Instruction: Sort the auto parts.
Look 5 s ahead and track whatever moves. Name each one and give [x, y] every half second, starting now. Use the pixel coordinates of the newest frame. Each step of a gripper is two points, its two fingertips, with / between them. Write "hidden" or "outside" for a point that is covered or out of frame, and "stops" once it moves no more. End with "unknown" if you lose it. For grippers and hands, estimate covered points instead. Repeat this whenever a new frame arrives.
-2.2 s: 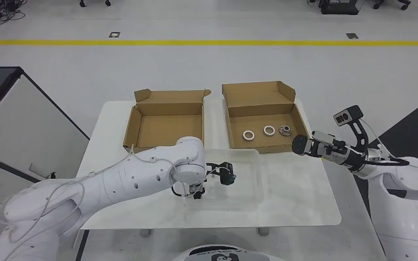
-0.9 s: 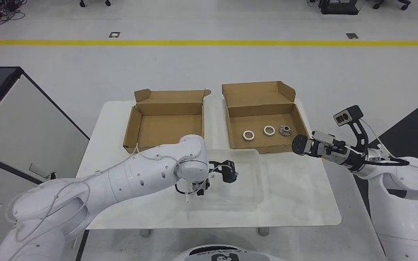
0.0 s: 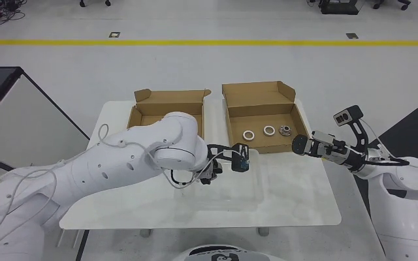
silver flat-head bolt: hidden [233, 157] [225, 142] [220, 128] [198, 114] [187, 107] [193, 109] [188, 107] [202, 117] [182, 108] [191, 110]
robot's left gripper: [215, 175]/[215, 176] [232, 156]/[232, 156] [226, 140]/[225, 141] [218, 123]/[217, 124] [196, 113]/[195, 113] [182, 99]/[181, 100] [203, 110]/[202, 110] [174, 98]/[173, 99] [204, 119]/[203, 119] [182, 106]/[181, 107] [190, 107]/[189, 107]

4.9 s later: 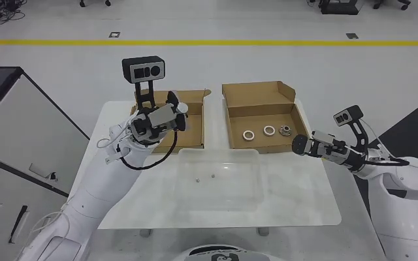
silver flat-head bolt: [182, 108] [228, 119] [227, 115] [208, 113] hidden hidden hidden hidden [187, 133] stops
robot's left gripper: [183, 106]/[181, 107] [227, 119]/[227, 119] [225, 115]/[225, 115] [207, 113]/[207, 113] [200, 119]/[200, 119] [193, 127]/[194, 127] [188, 129]/[189, 129] [188, 133]/[189, 133] [178, 120]/[202, 134] [183, 99]/[210, 114] [191, 113]/[216, 138]

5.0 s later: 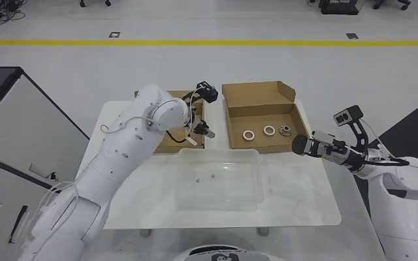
small silver rivet nut: [213, 176] [213, 176] hidden hidden hidden hidden hidden hidden hidden hidden [221, 156]
robot's left gripper: [191, 113]/[216, 138] [199, 143]/[219, 177] [207, 156]/[224, 190] [209, 162]/[224, 191] [209, 163]/[222, 188] [209, 165]/[218, 182] [209, 166]/[216, 181] [210, 169]/[216, 180] [214, 175]/[214, 175] [215, 165]/[215, 166] [222, 157]/[222, 157]

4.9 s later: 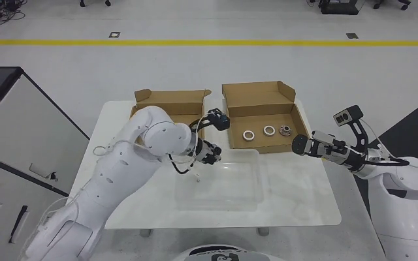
small silver rivet nut: [219, 159] [234, 133] [228, 107] [207, 84] [171, 88] [155, 88] [160, 91] [161, 91] [199, 98] [184, 95] [194, 93]
robot's left gripper: [220, 159]/[220, 159] [238, 137]/[239, 137] [233, 107]/[233, 107] [210, 84]/[209, 84] [174, 89]/[172, 89] [150, 86]/[148, 86] [216, 104]/[215, 104] [158, 90]/[157, 90] [212, 101]/[211, 101] [176, 95]/[174, 95] [188, 94]/[187, 94]

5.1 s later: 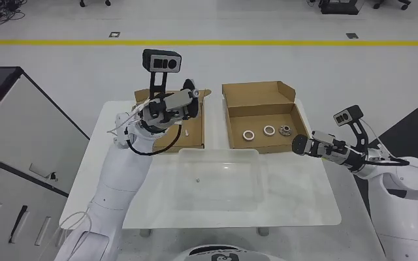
small silver rivet nut: [195, 93] [226, 98] [224, 109] [193, 110] hidden hidden hidden [179, 132] [179, 132] hidden [180, 132]
robot's left gripper: [197, 94]/[196, 94] [231, 98]/[231, 98] [225, 113]/[226, 113] [192, 111]/[193, 111] [178, 123]/[178, 123] [175, 129]/[175, 129] [175, 131]/[175, 131] [163, 120]/[188, 129] [163, 106]/[193, 119] [181, 123]/[204, 153] [200, 140]/[215, 177]

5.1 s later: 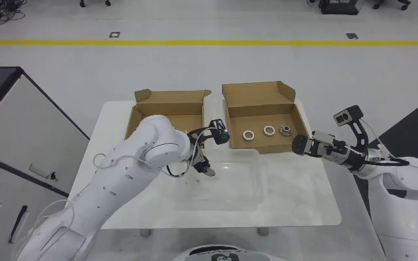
small silver fastener: [198, 180] hidden hidden hidden hidden hidden hidden hidden hidden hidden [222, 130]
robot's left gripper: [200, 140]/[215, 177] [203, 150]/[210, 190] [202, 161]/[205, 190] [198, 170]/[200, 189] [197, 170]/[199, 188] [196, 172]/[198, 187] [198, 179]/[198, 180] [205, 172]/[205, 172] [206, 165]/[206, 166] [210, 156]/[210, 156] [225, 125]/[225, 125]

